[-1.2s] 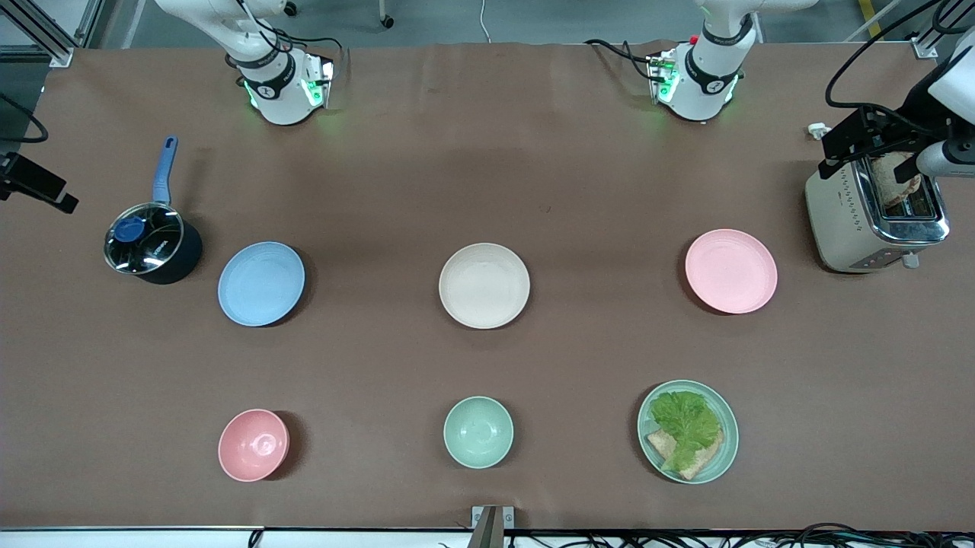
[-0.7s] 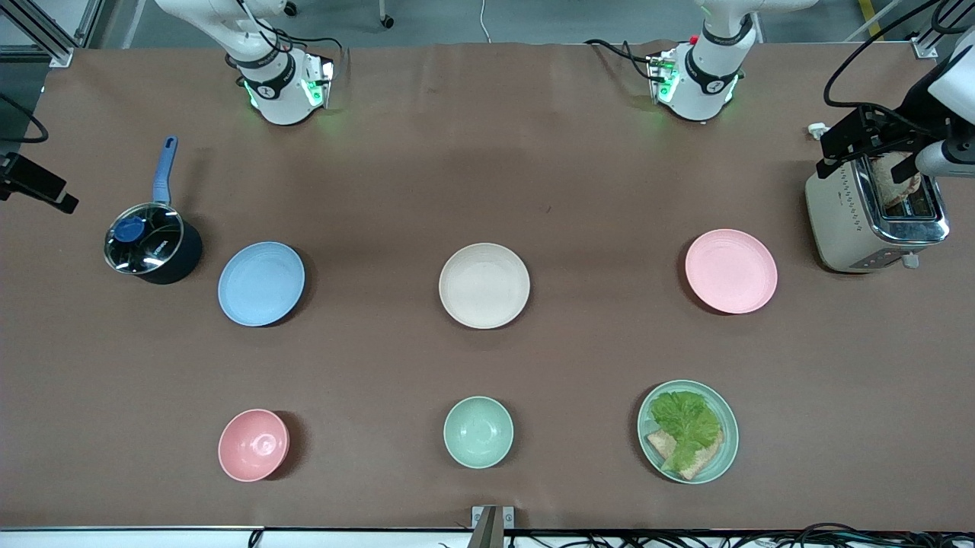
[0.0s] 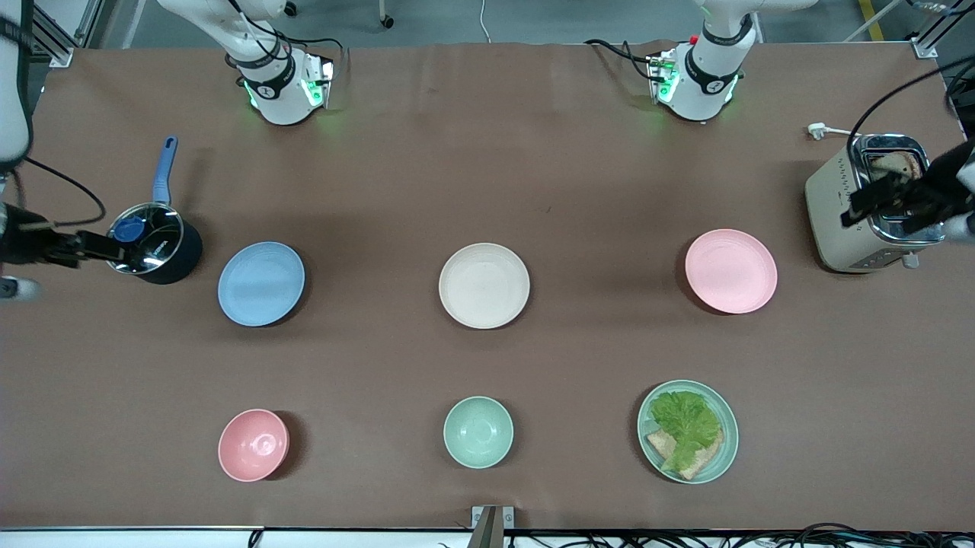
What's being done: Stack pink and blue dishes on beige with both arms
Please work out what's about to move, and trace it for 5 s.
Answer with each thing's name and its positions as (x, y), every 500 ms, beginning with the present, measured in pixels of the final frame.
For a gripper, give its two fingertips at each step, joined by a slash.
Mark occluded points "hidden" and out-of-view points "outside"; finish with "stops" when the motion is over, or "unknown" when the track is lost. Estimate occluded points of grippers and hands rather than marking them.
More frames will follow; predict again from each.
pink plate: (731, 271) (731, 271) (731, 271) (729, 270) (702, 271) (658, 274) (564, 281) (501, 288) (486, 284) stops
blue plate: (261, 283) (261, 283) (261, 283) (261, 283) (251, 283) (234, 283) (232, 284) (294, 286) (365, 285) (421, 275) (467, 271)
robot's left gripper: (846, 221)/(902, 227) (786, 273)/(827, 281) (762, 293)/(795, 300) (756, 286)/(776, 290) (762, 286)/(766, 288) (708, 288)/(711, 289) (592, 290)/(594, 290) (532, 290)/(535, 290) (520, 278)/(528, 279) (533, 280)/(566, 283) (678, 284)/(724, 286)
robot's right gripper: (77, 262)/(126, 259) (154, 287)/(184, 280) (202, 292)/(223, 285) (219, 288)/(231, 285) (228, 287)/(229, 286) (199, 288)/(201, 288) (171, 284)/(173, 284) (250, 282)/(252, 282) (318, 279)/(319, 280) (370, 271)/(372, 271) (431, 263)/(433, 263)

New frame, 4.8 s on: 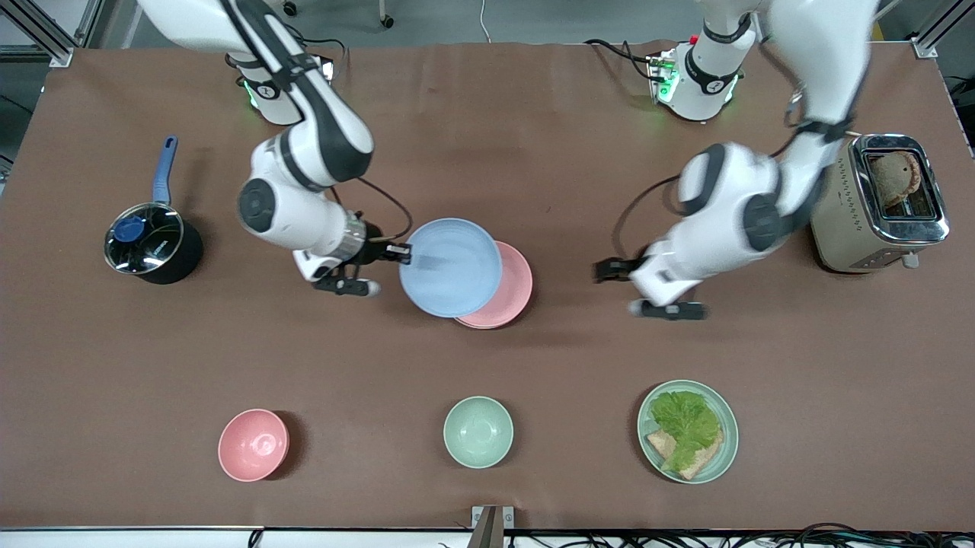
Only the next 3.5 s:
blue plate: (451, 268) (484, 274) stops
robot's left gripper: (596, 279)/(636, 283) (741, 276)/(795, 277) (816, 245)/(879, 248) (885, 179)/(963, 181) (898, 146)/outside (893, 159)/(968, 157) (910, 163)/outside (903, 164)/outside
robot's right gripper: (406, 260)/(407, 260) (443, 265)/(445, 265) (442, 266)/(446, 267) (407, 278)/(431, 281) (190, 262)/(236, 270) (41, 219)/(99, 232) (13, 204)/(73, 218) outside/(59, 214)

